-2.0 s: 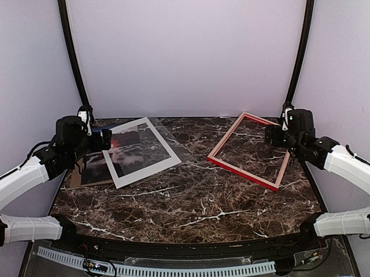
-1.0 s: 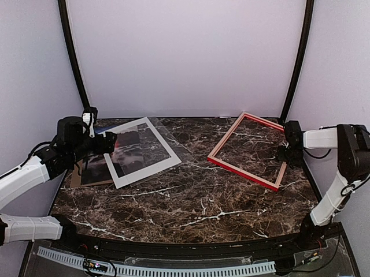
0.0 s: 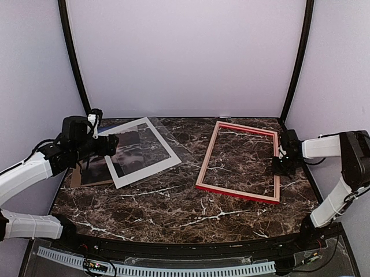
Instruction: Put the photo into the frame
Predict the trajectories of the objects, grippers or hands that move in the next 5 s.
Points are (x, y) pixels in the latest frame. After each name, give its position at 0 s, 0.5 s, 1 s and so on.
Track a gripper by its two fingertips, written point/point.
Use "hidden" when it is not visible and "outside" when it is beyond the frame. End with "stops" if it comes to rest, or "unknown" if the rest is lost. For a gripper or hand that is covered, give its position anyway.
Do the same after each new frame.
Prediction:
red wooden picture frame: (242, 159) (237, 161) (234, 162) (232, 162) (232, 162) (232, 162) (234, 163) (235, 163) stops
robot's left gripper: (97, 137)/(118, 140) (97, 138)/(119, 141) (104, 140)/(125, 142) (105, 152)/(124, 148) (111, 158)/(128, 152) (93, 146)/(110, 138) (79, 151)/(94, 143) (85, 164)/(99, 155) (89, 178)/(104, 169) (97, 172)/(112, 163) (109, 157)/(124, 150)
robot's right gripper: (274, 172)/(278, 172) (264, 172)/(268, 172) (264, 169)/(281, 167) (221, 142)/(241, 138) (173, 149)/(190, 143) (171, 151)/(188, 145) (169, 153)/(185, 148) (171, 155)/(186, 152) (174, 165)/(188, 162) (176, 168)/(189, 164) (172, 152)/(187, 150)

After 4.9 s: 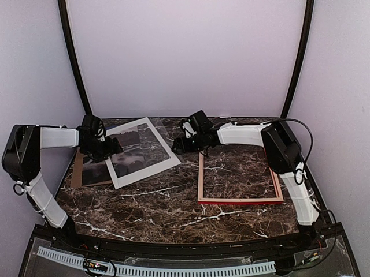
red wooden picture frame: (236, 164) (236, 164) (236, 164) (237, 164) (237, 164) (240, 164) (242, 164) (244, 164) (246, 164) (249, 164) (250, 164)
white mat border: (136, 151) (136, 151) (137, 151) (139, 151) (143, 152) (146, 152) (149, 152) (151, 153) stops
clear acrylic sheet: (143, 149) (144, 149) (144, 149) (147, 149) (149, 149) (153, 148) (157, 146) (160, 146) (163, 146) (166, 147) (167, 151)
robot's left gripper: (108, 158)/(123, 150) (111, 157)/(126, 151) (114, 158)/(126, 150) (118, 160)/(129, 150) (120, 157)/(128, 146) (124, 151)/(130, 141) (128, 149)/(132, 141) (131, 148)/(135, 144) (134, 150)/(136, 147) (136, 150)/(138, 149) (139, 154)/(139, 154)
robot's right gripper: (172, 151)/(187, 149) (169, 151)/(184, 151) (170, 150)/(180, 153) (170, 155)/(179, 158) (170, 157)/(179, 160) (170, 158)/(178, 161) (170, 160)/(178, 163) (169, 161)/(177, 164) (169, 163)/(176, 165) stops

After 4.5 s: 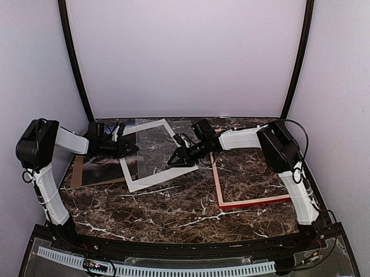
clear acrylic sheet: (166, 147) (167, 151) (168, 153) (168, 154) (168, 154) (168, 154) (167, 154) (167, 154) (167, 154) (170, 155) (170, 155)
robot's left gripper: (137, 151)/(139, 149) (139, 154)/(139, 154) (136, 157)/(139, 155) (130, 156)/(139, 151) (131, 152)/(142, 147) (137, 157)/(148, 150) (138, 158)/(148, 149) (138, 158)/(145, 149) (139, 152)/(144, 143) (141, 150)/(146, 142) (139, 155)/(146, 147)
robot's right gripper: (169, 164)/(175, 166) (169, 165)/(176, 167) (180, 150)/(192, 152) (191, 152)/(206, 152) (194, 151)/(210, 151) (189, 150)/(204, 151) (190, 149)/(202, 151) (191, 150)/(202, 152) (192, 152)/(203, 153) (189, 157)/(198, 157) (186, 160)/(195, 161)

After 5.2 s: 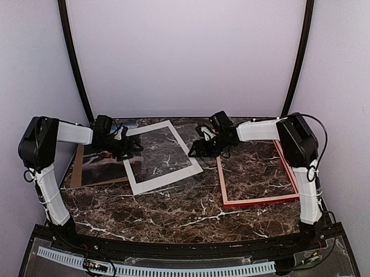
robot's left gripper: (133, 157)/(143, 149) (133, 155)/(145, 148) (135, 156)/(148, 150) (139, 159)/(151, 151) (143, 161)/(153, 152) (144, 162)/(153, 151) (142, 165)/(152, 156) (139, 167)/(151, 159) (143, 178)/(156, 171) (146, 180)/(157, 171) (149, 182)/(159, 172)
robot's right gripper: (189, 156)/(201, 156) (193, 149)/(208, 149) (195, 153)/(210, 152) (194, 153)/(209, 153) (194, 152)/(208, 153) (196, 152)/(209, 154) (195, 156)/(205, 160) (202, 158)/(215, 160) (203, 162)/(217, 163) (203, 162)/(215, 165) (199, 166)/(209, 169)

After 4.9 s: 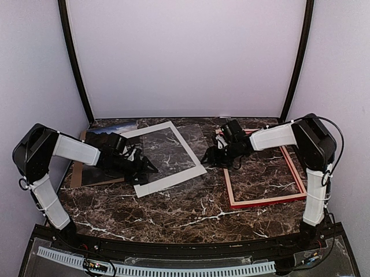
white mat border: (160, 156) (160, 156) (160, 156) (158, 156) (156, 157) (149, 159) stops
clear acrylic sheet: (175, 156) (175, 156) (175, 156) (175, 156) (173, 157) (166, 159) (166, 159) stops
robot's left gripper: (148, 181)/(158, 172) (149, 180)/(159, 171) (141, 180)/(154, 173) (145, 181)/(158, 173) (148, 184)/(158, 173) (151, 180)/(159, 169) (137, 178)/(150, 171) (134, 183)/(148, 177) (133, 183)/(147, 176) (134, 183)/(145, 174) (135, 184)/(144, 175)
robot's right gripper: (201, 163)/(212, 166) (199, 166)/(210, 169) (207, 166)/(221, 167) (203, 168)/(216, 170) (202, 168)/(213, 171) (198, 171)/(208, 174) (196, 170)/(209, 173) (193, 168)/(207, 170) stops

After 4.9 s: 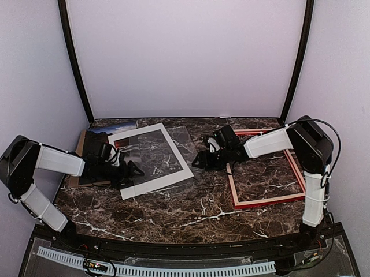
clear acrylic sheet: (163, 159) (164, 160) (164, 159) (164, 159) (163, 160) (162, 160) (161, 159) (161, 158) (158, 158) (156, 154) (152, 146)
robot's left gripper: (134, 184)/(144, 174) (135, 183)/(144, 173) (138, 176)/(145, 166) (134, 180)/(143, 171) (135, 186)/(144, 176) (135, 186)/(142, 175) (133, 186)/(138, 173) (132, 182)/(138, 170) (136, 180)/(142, 170) (137, 174)/(139, 171) (134, 160)/(134, 160)

